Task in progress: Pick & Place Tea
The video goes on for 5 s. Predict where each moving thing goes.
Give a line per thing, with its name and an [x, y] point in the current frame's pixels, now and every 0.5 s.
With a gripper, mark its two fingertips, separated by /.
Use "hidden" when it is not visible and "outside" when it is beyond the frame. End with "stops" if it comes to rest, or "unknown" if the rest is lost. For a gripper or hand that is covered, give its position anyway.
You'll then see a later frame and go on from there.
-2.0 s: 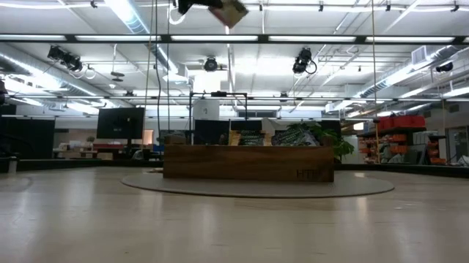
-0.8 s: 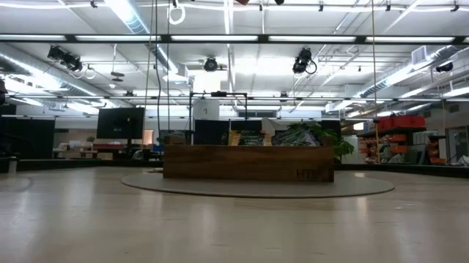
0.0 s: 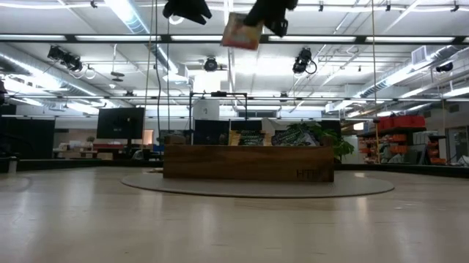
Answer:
yellow tea packet: [243, 31] [245, 90] [248, 121] [247, 132] [247, 144] stops
robot's left gripper: [206, 23]/[211, 17] [206, 23]/[210, 16] [204, 27]/[208, 20] [202, 28]/[206, 21] [201, 29]/[205, 23] [201, 29]/[205, 23] [201, 29]/[205, 23] [186, 57]/[192, 52] [161, 118]/[174, 110] [157, 145]/[177, 139] [152, 171]/[172, 169]
robot's right gripper: [247, 24]/[247, 24] [249, 81]/[249, 81] [250, 110]/[250, 110] [247, 116]/[247, 116] [250, 134]/[250, 134] [250, 135]/[250, 136] [249, 113]/[252, 117] [269, 42]/[272, 51] [278, 26]/[281, 36] [276, 34]/[279, 43] [277, 35]/[280, 44]

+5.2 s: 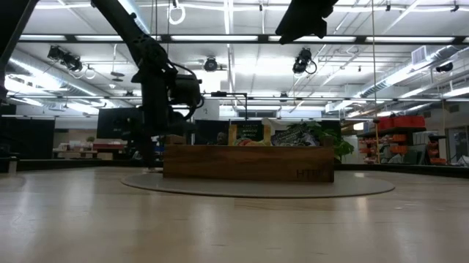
beige tea packet: [161, 170] [163, 165] [171, 141] [195, 86] [215, 39] [222, 14] [223, 7] [224, 4] [226, 3] [238, 5] [257, 8]
robot's left gripper: [153, 171]/[169, 170] [161, 170]/[164, 170] [171, 144]/[172, 144] [197, 82]/[198, 81] [217, 38]/[217, 37] [222, 15]/[222, 13] [223, 8]/[223, 7] [224, 3]/[224, 1] [225, 2]/outside [225, 1]/outside outside
robot's right gripper: [277, 35]/[280, 44] [277, 35]/[280, 43] [277, 35]/[280, 44] [252, 13]/[259, 25] [234, 13]/[246, 27] [231, 4]/[242, 19] [231, 0]/[242, 15] outside/[239, 10] outside/[233, 3] outside outside

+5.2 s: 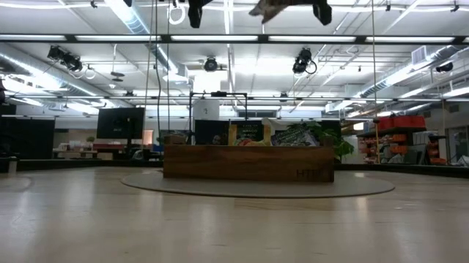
beige tea packet: [265, 9] [259, 10] [252, 11] [254, 13] [253, 5] hidden hidden hidden hidden hidden hidden
robot's left gripper: outside outside [256, 1]/outside [260, 2]/outside outside outside outside outside outside outside outside
robot's right gripper: [280, 2]/[280, 2] [268, 9]/[268, 9] [268, 6]/[268, 6] [270, 9]/[270, 9] [271, 10]/[271, 11] outside outside outside outside outside outside

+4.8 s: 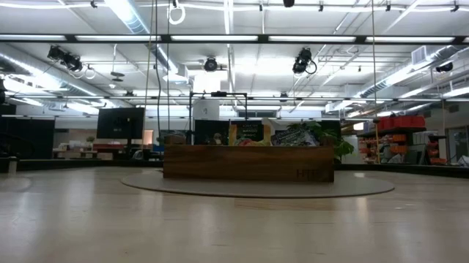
beige tea packet: hidden hidden hidden hidden [204, 81] [204, 106] [204, 125] [204, 133] [204, 141] [204, 149] [204, 150]
robot's left gripper: outside outside outside outside [188, 81]/[188, 81] [188, 101]/[188, 101] [207, 118]/[207, 118] [207, 122]/[207, 122] [201, 128]/[201, 128] [201, 132]/[202, 127] [203, 132]/[204, 119]
robot's right gripper: outside outside outside outside outside outside/[271, 2] stops

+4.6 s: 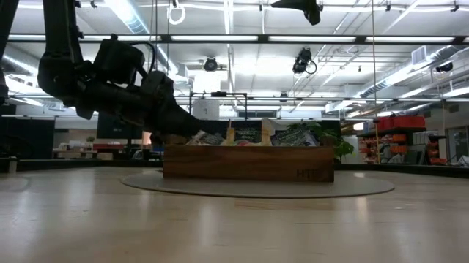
beige tea packet: hidden hidden hidden hidden hidden hidden hidden [207, 131] [222, 90] [240, 48] [248, 33]
robot's left gripper: [201, 132]/[202, 126] [202, 132]/[204, 119] [197, 130]/[202, 116] [178, 136]/[187, 133] [167, 165]/[183, 161] [170, 172]/[183, 171] [174, 172]/[181, 172] [194, 153]/[194, 153] [221, 91]/[221, 91] [249, 37]/[249, 37] [251, 30]/[251, 30]
robot's right gripper: outside/[271, 6] outside/[271, 5] outside/[271, 5] outside/[271, 5] outside/[271, 4] outside/[272, 5] outside/[272, 6] outside/[273, 7] outside/[273, 9] [265, 4]/[272, 25] [260, 12]/[267, 27]

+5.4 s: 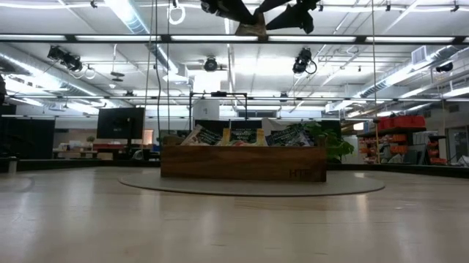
beige tea packet: [251, 26] [255, 18] [255, 13] [254, 10] [253, 7] [253, 5] [253, 4] [253, 4] [251, 10] [237, 40] [226, 64]
robot's left gripper: [253, 22]/[253, 22] [257, 11]/[258, 11] [254, 2]/[256, 2] outside outside [240, 1]/outside outside [247, 8]/outside outside [239, 11]/[239, 11] [220, 63]/[220, 63]
robot's right gripper: [258, 11]/[265, 28] [259, 17]/[261, 23] [260, 17]/[260, 17] [260, 19]/[260, 19] [258, 13]/[258, 13] [258, 11]/[258, 11] [257, 11]/[257, 11] [258, 11]/[258, 11] [258, 12]/[258, 12] [266, 8]/[267, 15] [274, 10]/[278, 24]

